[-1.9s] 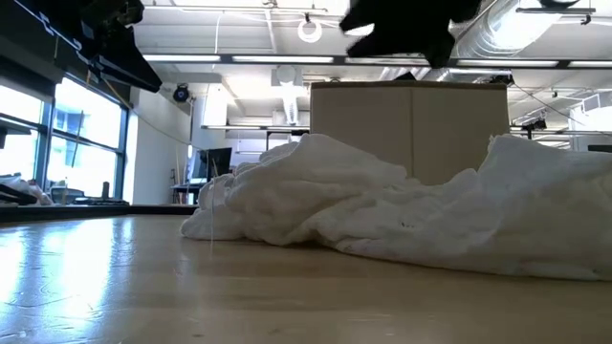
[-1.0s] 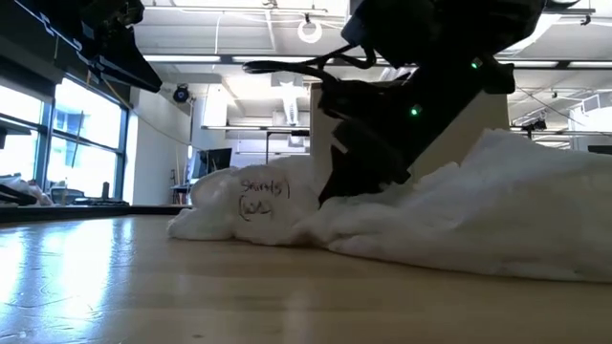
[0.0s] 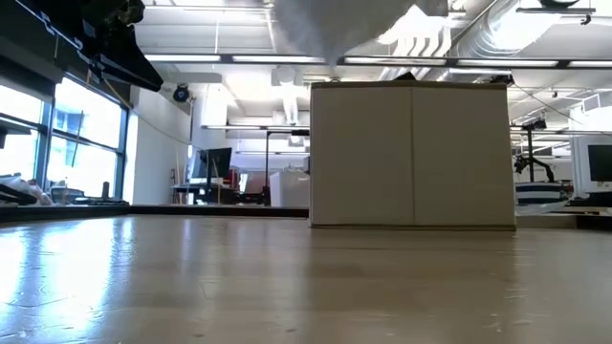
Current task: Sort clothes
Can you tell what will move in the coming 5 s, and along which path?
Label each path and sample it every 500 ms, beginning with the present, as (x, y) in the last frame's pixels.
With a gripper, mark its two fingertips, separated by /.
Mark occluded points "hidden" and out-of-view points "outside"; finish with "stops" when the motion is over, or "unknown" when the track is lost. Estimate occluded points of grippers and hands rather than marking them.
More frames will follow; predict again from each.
white shirt: (352, 5) (384, 76) hidden hidden (397, 139) hidden hidden hidden hidden hidden hidden
robot's left gripper: (161, 88)/(163, 84) (161, 88)/(163, 84) (161, 88)/(163, 84) (161, 88)/(163, 84) (161, 88)/(163, 85) (161, 88)/(163, 85) (161, 89)/(162, 85) (160, 89)/(162, 85) (160, 84)/(162, 81) (150, 21)/(148, 12) (148, 21)/(147, 12)
robot's right gripper: outside (379, 19)/(382, 22) (354, 188)/(358, 190) (344, 116)/(353, 123) (344, 96)/(355, 103) (345, 184)/(357, 190) (352, 112)/(364, 120) (332, 165)/(345, 170) (344, 62)/(353, 72) outside (460, 45)/(447, 63)

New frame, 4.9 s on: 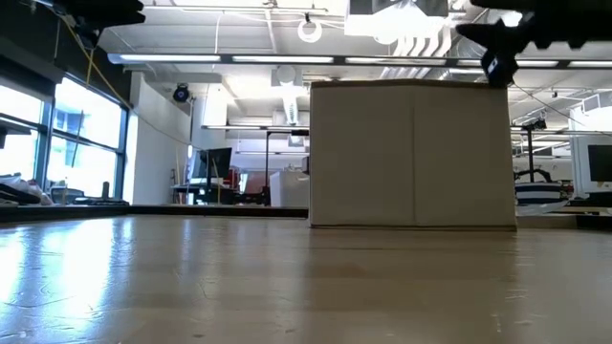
robot's left gripper: (148, 21)/(146, 12) (149, 39)/(148, 32) (152, 46)/(150, 41) (160, 69)/(159, 69) (163, 82)/(162, 82) (163, 84)/(162, 84) (163, 84)/(162, 84) (158, 78)/(157, 78) (158, 78)/(158, 78) (160, 80)/(159, 80) (164, 86)/(164, 85)
robot's right gripper: (458, 30)/(445, 51) (463, 68)/(452, 83) (461, 71)/(450, 85) (467, 69)/(455, 82) (497, 57)/(481, 71) (491, 89)/(478, 103) (490, 92)/(478, 106) (492, 85)/(479, 99) stops

